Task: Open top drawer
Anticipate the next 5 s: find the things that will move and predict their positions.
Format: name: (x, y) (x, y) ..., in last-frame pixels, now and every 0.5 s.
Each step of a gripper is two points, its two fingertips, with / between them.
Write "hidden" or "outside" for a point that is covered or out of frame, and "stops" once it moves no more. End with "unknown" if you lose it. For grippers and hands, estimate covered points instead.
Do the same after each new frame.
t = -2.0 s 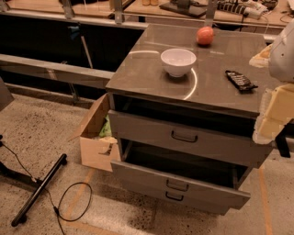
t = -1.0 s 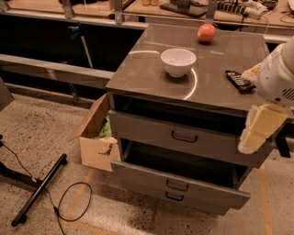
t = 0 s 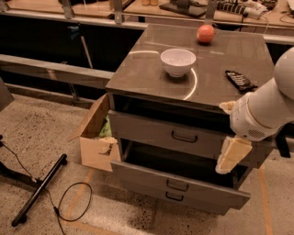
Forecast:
grey top drawer: (188, 129) (188, 129) (188, 129) (188, 129) (188, 129) (188, 129) (188, 129) (188, 130) (188, 130) (186, 139) (186, 144)
robot gripper with yellow fingers: (220, 106)/(221, 171) (220, 107)/(220, 171) (216, 107)/(216, 168) (218, 111)/(218, 169) (221, 115)/(222, 172) (220, 119)/(221, 174) (220, 123)/(221, 176) (218, 126)/(218, 173) (215, 129)/(213, 165) (215, 144)/(215, 160) (222, 154)/(222, 161)

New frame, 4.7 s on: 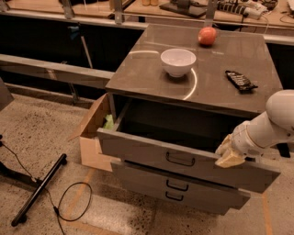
robot gripper with yellow fingers: (216, 152)/(216, 163) (224, 155)/(225, 161) (227, 152)/(228, 156) (226, 147)/(227, 150) (226, 141)/(227, 145) (220, 141)/(221, 144) (217, 143)/(218, 146) (215, 145)/(216, 148) (214, 147)/(215, 151) (209, 151)/(210, 154) (211, 158)/(212, 162)

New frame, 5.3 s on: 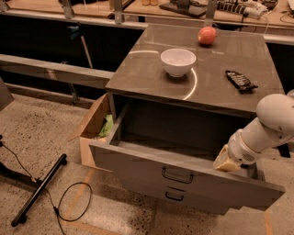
grey top drawer: (184, 151) (183, 159) (182, 165) (182, 165) (182, 165) (182, 165) (182, 165) (182, 165) (181, 166) (180, 172) (179, 176)
robot gripper with yellow fingers: (214, 165)/(215, 168) (222, 184)/(224, 188) (227, 197)/(229, 201) (227, 195)/(229, 199) (226, 183)/(228, 186) (226, 175)/(228, 179) (227, 179)/(229, 182) (231, 190)/(233, 194) (232, 202)/(234, 206) (236, 215)/(238, 219) (238, 211)/(241, 215)

